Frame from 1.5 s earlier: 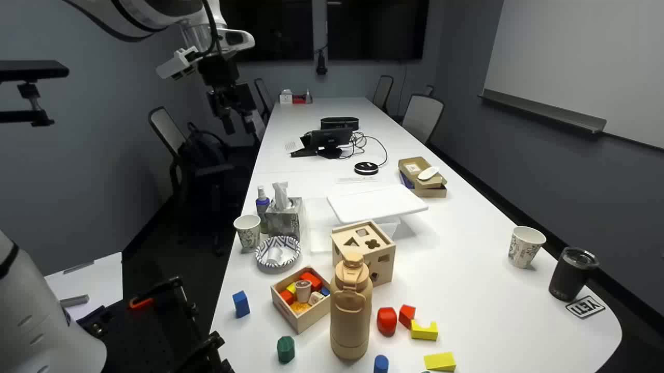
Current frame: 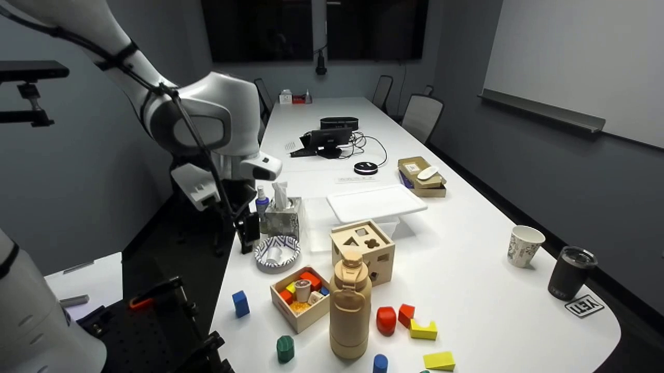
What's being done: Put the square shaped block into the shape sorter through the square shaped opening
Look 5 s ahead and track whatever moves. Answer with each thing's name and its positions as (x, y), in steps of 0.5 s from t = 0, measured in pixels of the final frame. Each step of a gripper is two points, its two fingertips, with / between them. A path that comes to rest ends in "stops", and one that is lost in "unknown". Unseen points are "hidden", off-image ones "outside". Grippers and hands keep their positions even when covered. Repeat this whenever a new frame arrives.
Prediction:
blue square block: (241, 304) (241, 304) (241, 304) (241, 304) (241, 304) (240, 303) (240, 296) (248, 268) (283, 225) (331, 195) (358, 197)
gripper: (248, 250)/(230, 231) (232, 304)/(215, 283) (234, 327)/(216, 306) (240, 324)/(221, 304) (248, 310)/(228, 292) (247, 307)/(235, 297) (245, 302)/(237, 296) (251, 275)/(243, 270) (287, 214)/(279, 209) (340, 181)/(331, 177) (366, 202)/(358, 197)

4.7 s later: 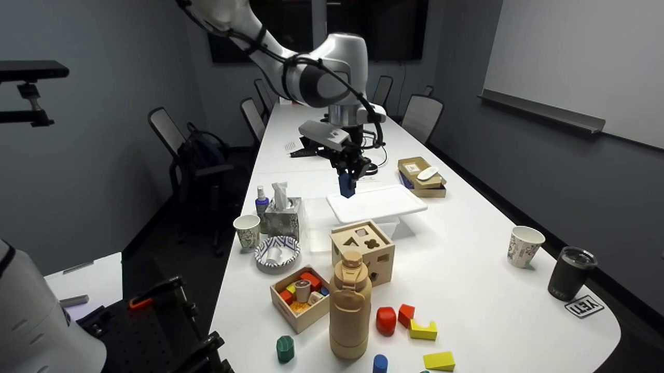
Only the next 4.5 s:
blue square block: (347, 184) (363, 203) (365, 214) (363, 222) (362, 225) (362, 226) (362, 227) hidden hidden hidden
gripper: (352, 187)/(344, 183) (369, 207)/(361, 202) (370, 219)/(363, 213) (367, 227)/(361, 221) (365, 228)/(359, 222) (366, 229)/(360, 223) (367, 231)/(361, 225) (370, 231)/(357, 217) (369, 219)/(353, 204) (348, 199)/(331, 186)

